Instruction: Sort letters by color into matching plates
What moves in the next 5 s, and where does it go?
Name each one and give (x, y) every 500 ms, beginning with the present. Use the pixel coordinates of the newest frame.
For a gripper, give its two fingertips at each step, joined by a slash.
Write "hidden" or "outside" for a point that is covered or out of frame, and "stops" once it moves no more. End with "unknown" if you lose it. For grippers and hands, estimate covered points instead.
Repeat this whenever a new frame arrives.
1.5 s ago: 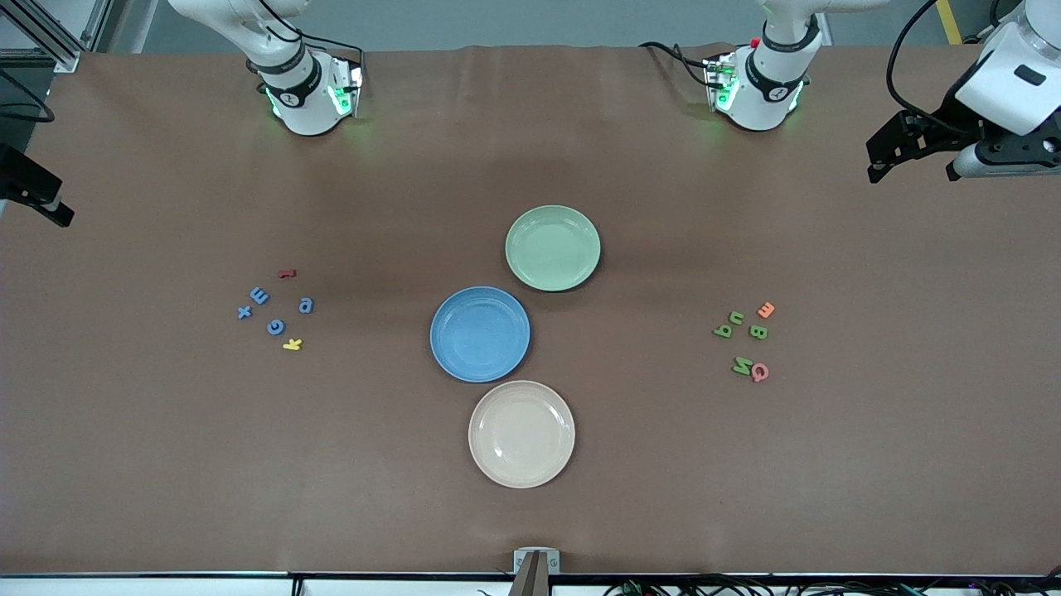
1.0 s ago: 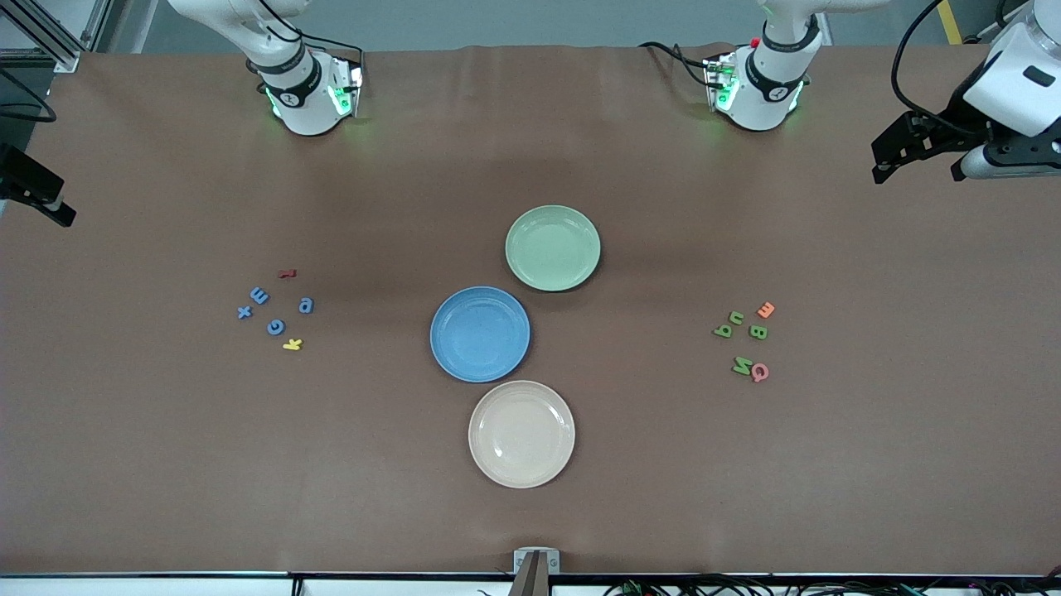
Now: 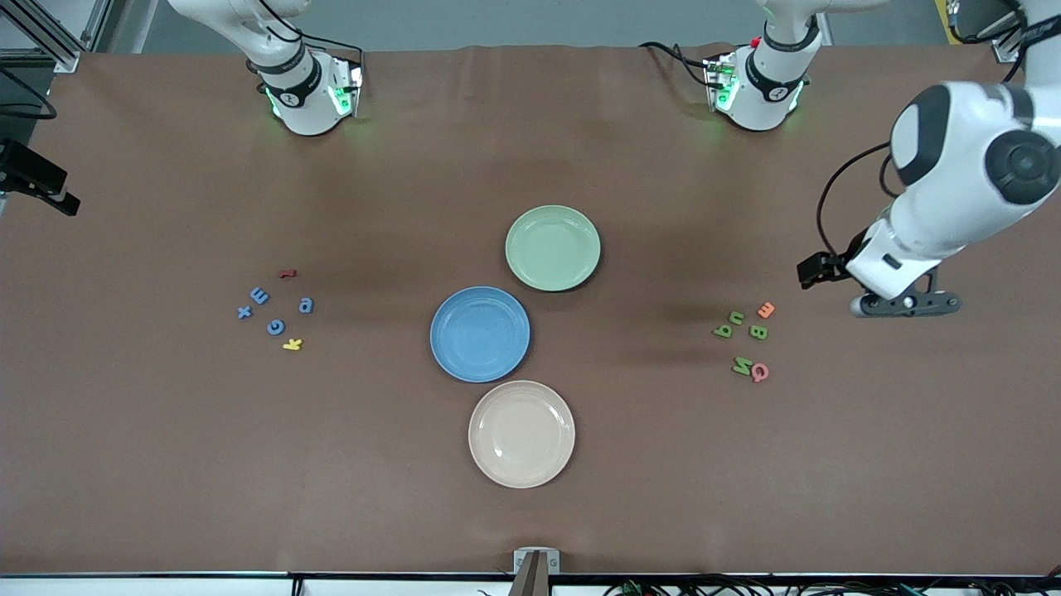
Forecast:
robot's left gripper: (804, 284)/(859, 282) (776, 313)/(821, 316) (761, 330)/(800, 334) (755, 329)/(789, 332) (750, 332)/(779, 335) (750, 331)/(773, 334) (761, 338)/(777, 341) (729, 330)/(746, 332) (654, 300)/(671, 301) (600, 270)/(616, 268) (567, 250)/(582, 246)
robot's right gripper: (1, 212)/(76, 210) (13, 223)/(85, 221) (62, 269)/(123, 271) (138, 305)/(187, 303) (187, 309)/(226, 308) (210, 315)/(240, 313) (222, 313)/(249, 311) (224, 314)/(250, 311) stops

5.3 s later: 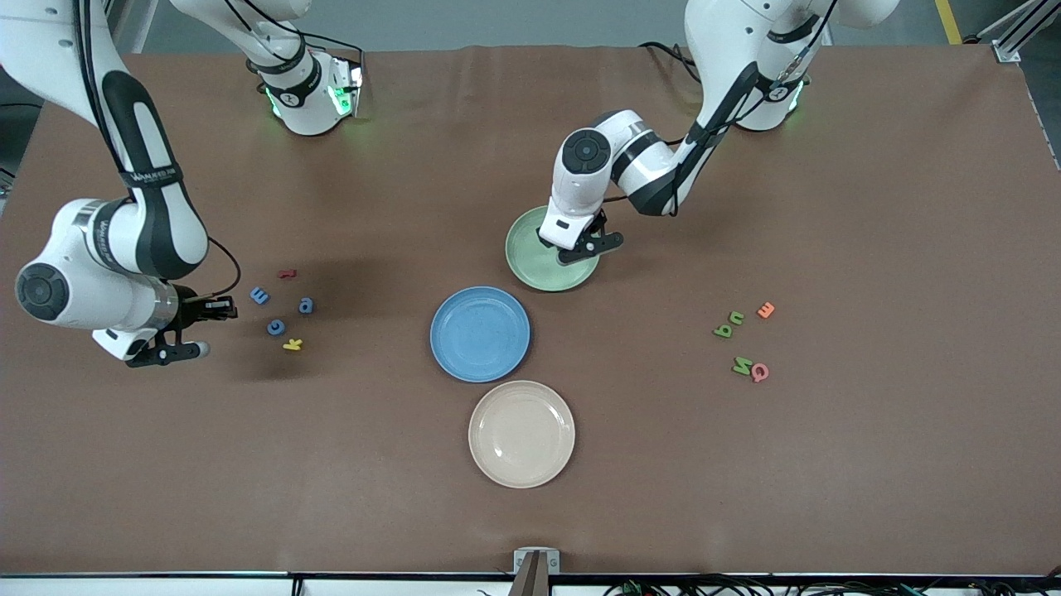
robot's left gripper: (557, 245)/(575, 239) (567, 270)/(607, 254) (647, 301)/(691, 291) (707, 308)/(751, 310) (715, 306)/(753, 317) (718, 305)/(749, 318) (722, 309)/(751, 320) (721, 309)/(746, 319) (728, 314)/(740, 319) (706, 293)/(719, 296) (624, 260)/(637, 261)
robot's right gripper: (221, 315)/(234, 313) (285, 311)/(299, 312) (408, 306)/(421, 309) (470, 312)/(481, 316) (479, 313)/(490, 317) (443, 305)/(480, 318) (303, 304)/(352, 312) (251, 316)/(296, 317) (273, 306)/(308, 305) (275, 308)/(304, 307) (283, 313)/(310, 312)

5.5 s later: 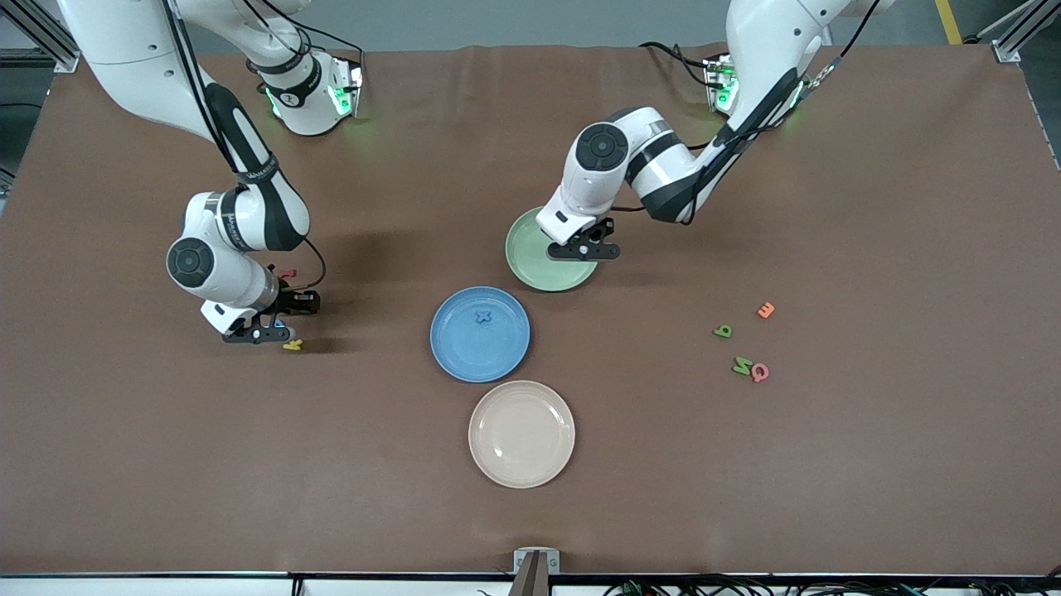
robot's left gripper: (565, 242)/(577, 242) (558, 244)/(570, 244) (554, 239)/(566, 238) (559, 245)/(570, 244) (550, 246)/(578, 243) (571, 274)/(613, 265) (653, 318)/(696, 306) (699, 332)/(740, 331) (712, 332)/(742, 338) (709, 331)/(736, 336) (708, 329)/(733, 335)
robot's right gripper: (288, 310)/(313, 309) (294, 307)/(311, 307) (299, 305)/(310, 304) (323, 306)/(336, 306) (424, 305)/(437, 309) (476, 334)/(488, 339) (488, 336)/(500, 340) (486, 333)/(504, 339) (458, 311)/(501, 325) (341, 297)/(390, 302) (219, 327)/(267, 321)

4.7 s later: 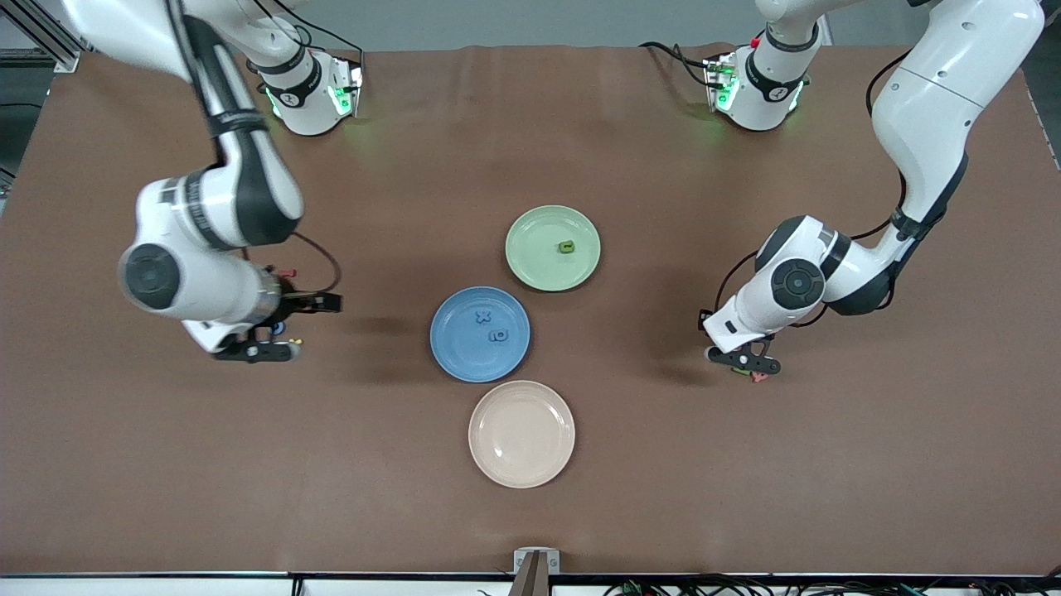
robot's left gripper: (709, 330)/(735, 335) (709, 330)/(732, 334) (712, 330)/(729, 334) (712, 331)/(729, 335) (680, 327)/(697, 329) (648, 310)/(665, 311) (605, 286)/(622, 286) (571, 257)/(587, 255) (556, 242)/(572, 239) stops
robot's right gripper: (286, 307)/(334, 307) (208, 337)/(256, 329) (223, 344)/(268, 333) (244, 338)/(283, 328) (257, 336)/(289, 328) (261, 333)/(289, 325) (266, 330)/(281, 326) (261, 321)/(277, 317) (291, 321)/(309, 319) (386, 312)/(403, 313) (436, 317)/(452, 319)

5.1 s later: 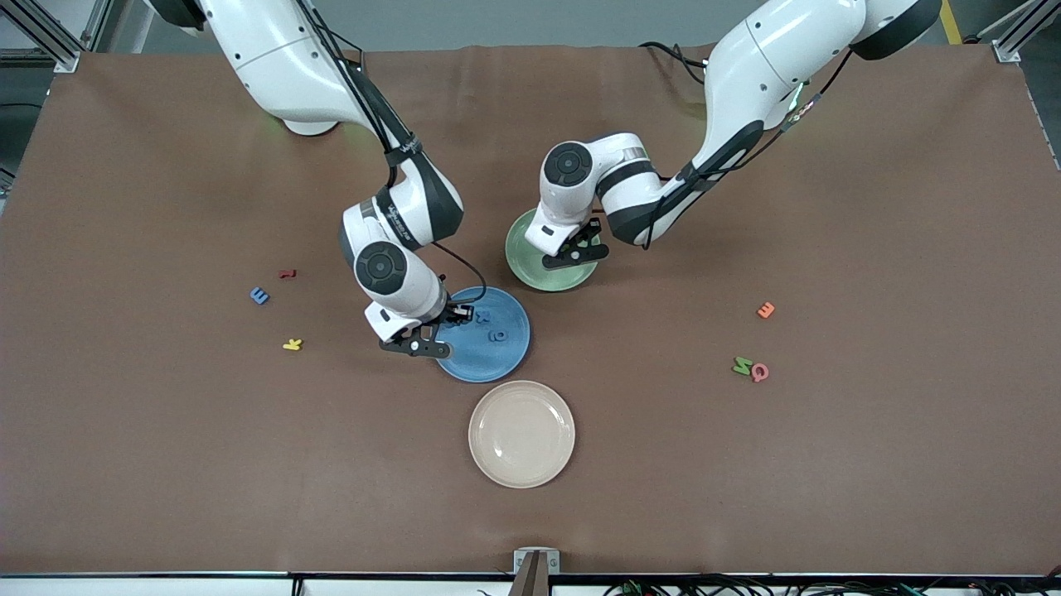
robot's left gripper: (556, 246)/(572, 243) (554, 248)/(574, 243) (547, 254)/(586, 243) (557, 271)/(596, 257) (602, 308)/(644, 293) (709, 350)/(752, 337) (757, 354)/(797, 344) (766, 361)/(801, 350) (760, 375)/(791, 366) (756, 381)/(785, 372) (756, 380)/(784, 372)
robot's right gripper: (442, 318)/(458, 320) (446, 326)/(461, 328) (438, 325)/(467, 328) (373, 292)/(420, 300) (251, 293)/(300, 295) (205, 299)/(249, 305) (205, 296)/(246, 305) (218, 291)/(256, 301) (239, 292)/(267, 299) stops

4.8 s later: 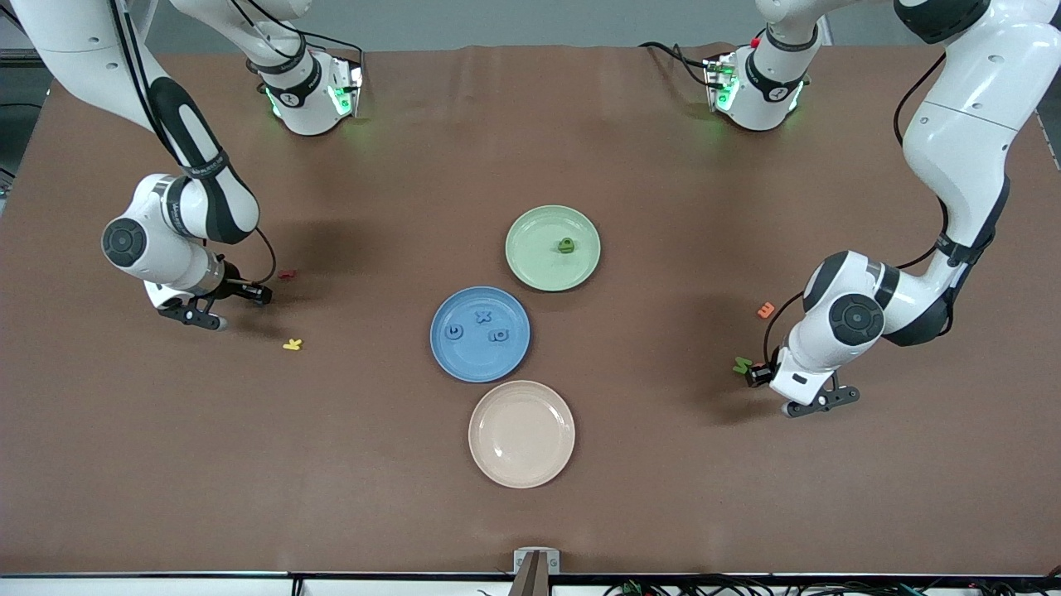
robot's left gripper: (756, 381)/(785, 372) (756, 380)/(781, 373) (760, 378)/(773, 375) (762, 377)/(768, 376) (765, 375)/(766, 375) (765, 373)/(766, 373) (768, 373)/(771, 373) (758, 375)/(764, 373) (736, 373)/(751, 362) (733, 375)/(752, 354) (736, 375)/(753, 351)
robot's right gripper: (245, 292)/(266, 298) (248, 295)/(264, 299) (246, 298)/(263, 302) (255, 298)/(275, 302) (392, 293)/(411, 302) (454, 331)/(471, 340) (461, 341)/(478, 351) (450, 330)/(485, 349) (374, 241)/(422, 263) (202, 207)/(255, 219) (85, 218)/(145, 218)

